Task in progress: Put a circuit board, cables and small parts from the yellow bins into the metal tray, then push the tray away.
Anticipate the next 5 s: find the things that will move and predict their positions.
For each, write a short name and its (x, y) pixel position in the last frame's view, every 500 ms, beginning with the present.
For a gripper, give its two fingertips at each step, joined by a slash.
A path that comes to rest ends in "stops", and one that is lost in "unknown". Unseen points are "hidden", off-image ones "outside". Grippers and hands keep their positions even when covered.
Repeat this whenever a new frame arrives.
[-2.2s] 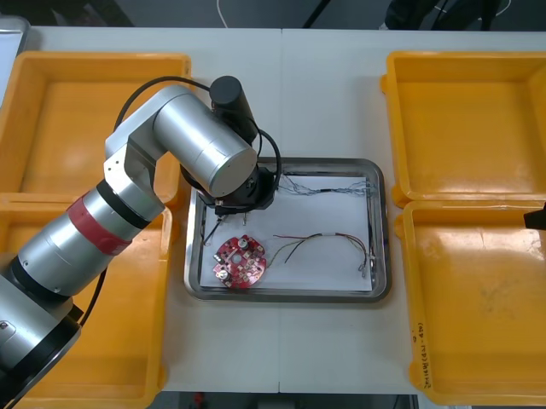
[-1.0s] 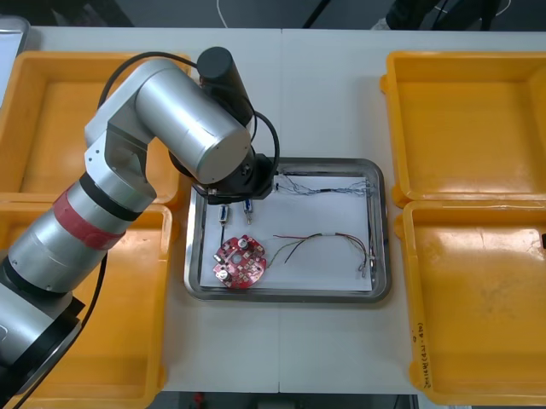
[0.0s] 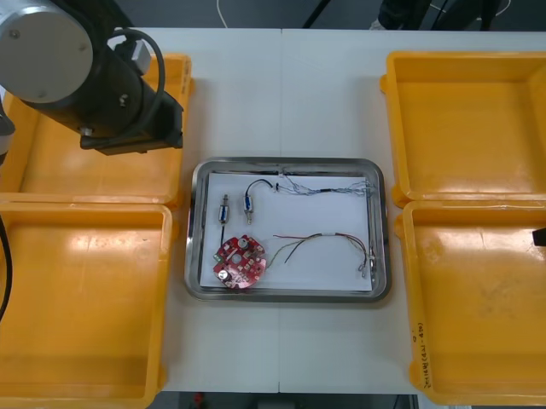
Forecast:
robot's left gripper: (179, 146)/(148, 151) (108, 148)/(77, 151) (70, 163)/(38, 168) (53, 187)/(22, 195) (41, 216)/(8, 221) (37, 232)/(3, 235) (39, 236)/(6, 234) stops
robot's right gripper: (534, 240)/outside (469, 208)/(494, 198) (392, 224)/(410, 202) (337, 249)/(348, 218) (306, 284)/(313, 253) (301, 307)/(302, 275) (287, 312)/(289, 281) (285, 314)/(285, 284) (285, 310)/(285, 280) (284, 311)/(285, 282) (283, 302)/(283, 293)

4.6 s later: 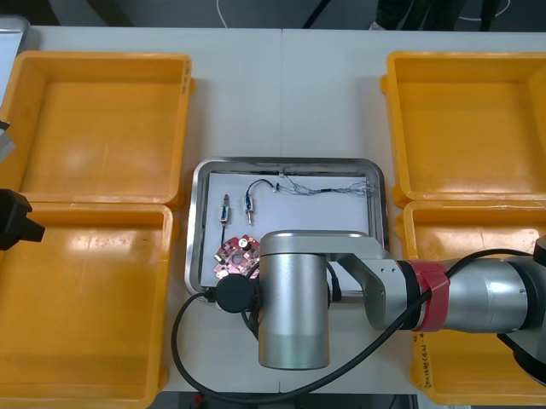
metal tray: (288, 229) (288, 229) (287, 226) (281, 210) (286, 194) (291, 177) (293, 157) (289, 144) (288, 132) (286, 118) (287, 106)
small blue connector with short black lead: (224, 216) (224, 216) (224, 211) (217, 199) (222, 185) (228, 167) (232, 149) (230, 137) (229, 125) (228, 113) (230, 101)
robot's right gripper: (284, 312)/(285, 283) (283, 301)/(283, 292) (282, 297)/(283, 287) (278, 279)/(277, 271) (285, 261)/(285, 254) (288, 239)/(288, 232) (293, 216)/(293, 209) (287, 203)/(287, 197) (286, 190)/(286, 184) (284, 175)/(284, 169) (286, 160)/(286, 154)

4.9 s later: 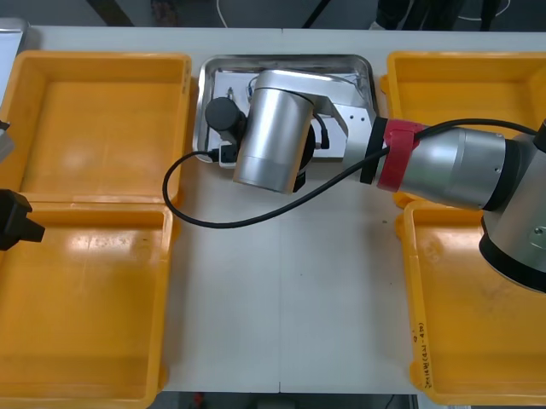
metal tray: (287, 108) (288, 98) (289, 89) stops
small blue connector with short black lead: (229, 103) (231, 94) (233, 85) (235, 81) stops
robot's right gripper: (285, 164)/(285, 158) (288, 151)/(288, 145) (287, 144)/(287, 138) (287, 140)/(288, 134) (287, 150)/(288, 124) (293, 156)/(297, 129) (301, 155)/(312, 127) (360, 167)/(381, 151) (447, 163)/(476, 159) (517, 182)/outside (518, 208)/outside

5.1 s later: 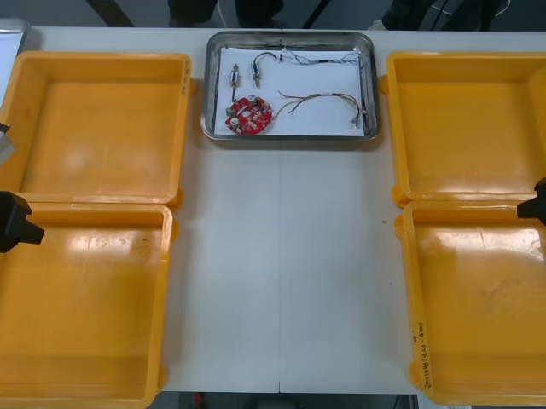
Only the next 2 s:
robot's right gripper: (518, 213)/outside (523, 222)/outside (530, 232)/outside stops

